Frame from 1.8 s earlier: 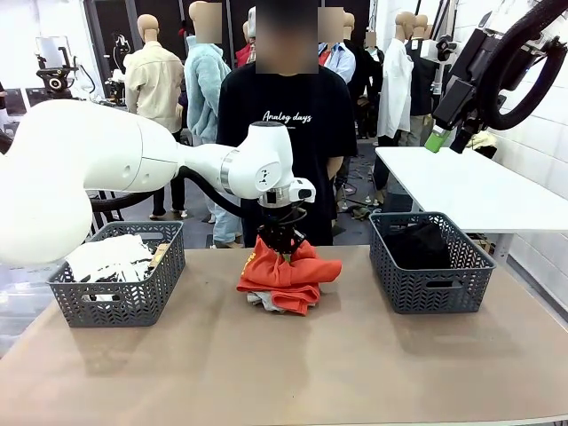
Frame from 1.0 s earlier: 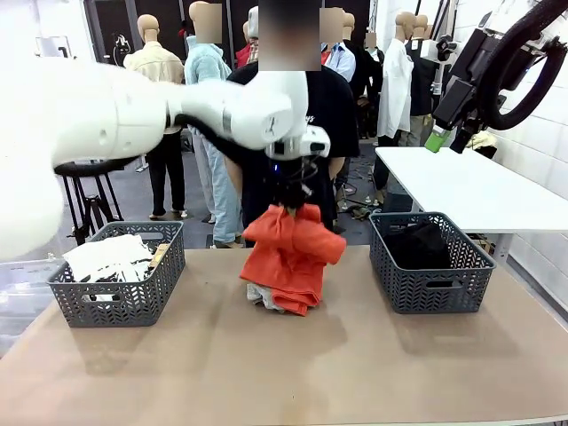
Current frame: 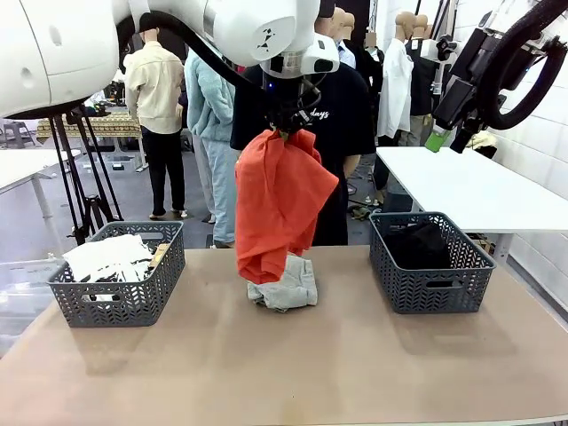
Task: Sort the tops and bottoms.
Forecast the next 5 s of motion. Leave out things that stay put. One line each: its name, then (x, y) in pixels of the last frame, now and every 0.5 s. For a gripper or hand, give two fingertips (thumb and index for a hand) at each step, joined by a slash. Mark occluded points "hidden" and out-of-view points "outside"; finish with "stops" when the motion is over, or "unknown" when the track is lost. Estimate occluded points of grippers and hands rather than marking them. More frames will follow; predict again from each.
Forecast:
orange-red sweatshirt: (280, 198) (284, 194) (285, 195) (285, 196) (285, 196) (285, 196) (285, 196) (265, 179) (174, 138) (145, 141) (130, 153)
hand on the left: outside outside outside (204, 213)/(196, 219) (149, 176)/(140, 186) (146, 183)/(134, 201) (147, 183)/(136, 203) (147, 183)/(137, 202) outside (194, 166)/(186, 170) (242, 199)/(234, 204)
robot's left gripper: (283, 140)/(279, 137) (282, 142)/(279, 139) (282, 142)/(279, 139) (282, 142)/(279, 139) (282, 142)/(279, 139) (282, 142)/(279, 139) (282, 142)/(279, 139) (259, 122)/(256, 119) (163, 67)/(159, 64) (112, 74)/(107, 72) (119, 83)/(114, 81)

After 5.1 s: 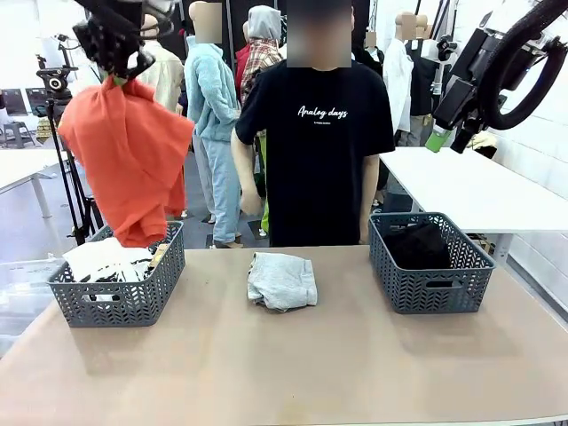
orange-red sweatshirt: (129, 156) (123, 188) (119, 219) (121, 219) (113, 248) (120, 248) stops
hand on the left: (258, 210)/(250, 215) (264, 228)/(258, 234) (268, 238)/(264, 244) (270, 229)/(267, 235) outside outside outside outside outside outside outside
robot's left gripper: (115, 93)/(110, 91) (94, 138)/(89, 137) (103, 179)/(98, 180) (106, 181)/(101, 181) (102, 240)/(98, 240) (121, 247)/(117, 248) (121, 243)/(111, 245) (129, 233)/(100, 239) (133, 227)/(96, 235) stops

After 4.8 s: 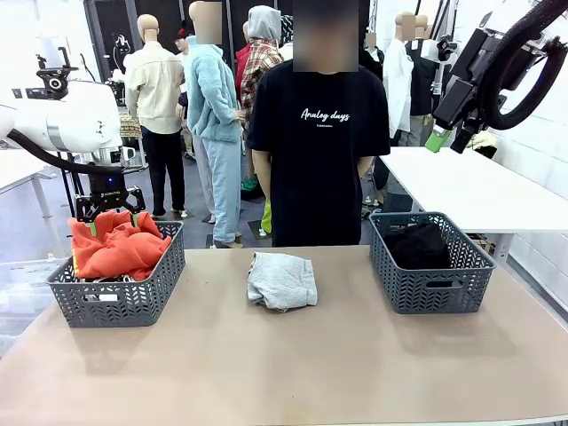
robot's left gripper: (133, 227)/(96, 235) (133, 227)/(96, 235) (133, 227)/(96, 235) (149, 202)/(109, 209) (161, 194)/(119, 197) (166, 196)/(124, 199) (210, 160)/(175, 164) (191, 154)/(159, 156) stops
robot's right gripper: (456, 152)/(431, 150) (456, 152)/(431, 150) (456, 152)/(431, 150) (456, 152)/(431, 150) (456, 152)/(431, 150) (456, 152)/(431, 150) (456, 152)/(431, 150) (456, 152)/(431, 150) (451, 150)/(427, 148) (377, 183)/(352, 185) (360, 206)/(336, 208)

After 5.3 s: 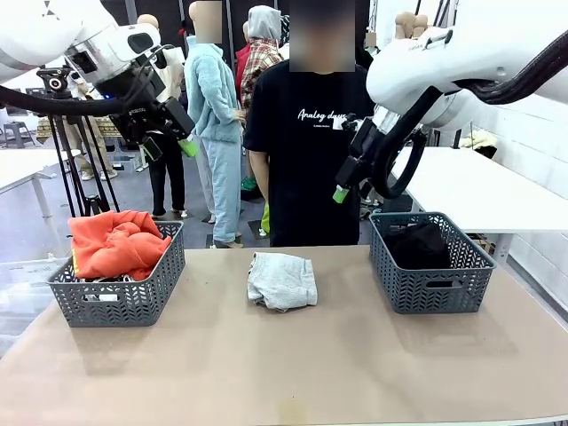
folded light grey shorts: (281, 282) (281, 282) (281, 282) (281, 282) (281, 282) (281, 282) (282, 283) (283, 283) (282, 282) (280, 274) (270, 239)
robot's right gripper: (361, 198)/(336, 201) (321, 211)/(296, 217) (313, 213)/(289, 219) (303, 246)/(280, 257) (291, 253)/(269, 267) (294, 254)/(272, 267) (296, 260)/(275, 272) (292, 267)/(281, 273) (288, 269)/(284, 271) (287, 267)/(284, 268) (266, 201)/(262, 203)

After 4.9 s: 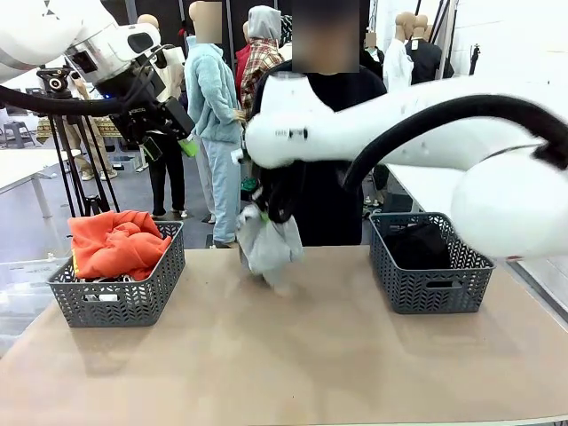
folded light grey shorts: (269, 243) (274, 221) (272, 218) (272, 218) (272, 218) (272, 218) (272, 218) (272, 218) (272, 218) (272, 218) (264, 214)
hand on the left: outside outside outside outside outside (169, 173)/(159, 171) (130, 157)/(119, 172) (132, 165)/(120, 184) (134, 171)/(121, 193) (134, 168)/(123, 188) (134, 166)/(123, 185)
robot's left gripper: (193, 154)/(160, 156) (193, 154)/(160, 156) (193, 154)/(160, 156) (193, 154)/(160, 156) (193, 154)/(160, 156) (193, 154)/(160, 156) (193, 154)/(160, 156) (193, 154)/(160, 156) (193, 154)/(160, 156) (193, 154)/(160, 156) (180, 148)/(146, 150)
robot's right gripper: (268, 214)/(265, 216) (275, 190)/(271, 192) (272, 191)/(269, 194) (272, 191)/(269, 194) (272, 191)/(269, 194) (272, 191)/(269, 194) (272, 191)/(269, 194) (272, 191)/(269, 194) (272, 191)/(269, 194) (272, 191)/(269, 194) (265, 187)/(262, 190)

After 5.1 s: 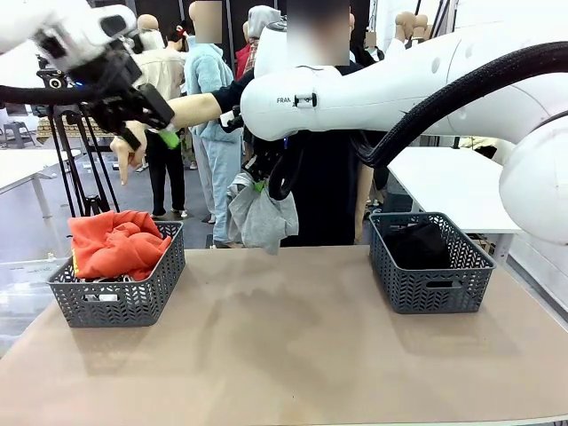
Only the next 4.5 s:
folded light grey shorts: (262, 213) (227, 203) (193, 194) (158, 192) (138, 209) (136, 222) (129, 233) (122, 245) (115, 252) (111, 252)
hand on the left: (134, 165)/(123, 185) (136, 164)/(126, 183) (139, 162)/(129, 182) (142, 160)/(133, 176) (173, 170)/(166, 177) (252, 234)/(244, 241) outside outside outside outside
robot's left gripper: (166, 142)/(132, 145) (97, 120)/(57, 123) (103, 124)/(64, 128) (33, 98)/outside (41, 104)/outside stops
robot's right gripper: (261, 185)/(257, 188) (244, 186)/(240, 189) (233, 180)/(229, 183) (159, 170)/(155, 173) (151, 174)/(147, 177) (141, 204)/(138, 207) (129, 228)/(126, 231) (122, 237)/(117, 243) (122, 210)/(111, 227) (132, 201)/(120, 221)

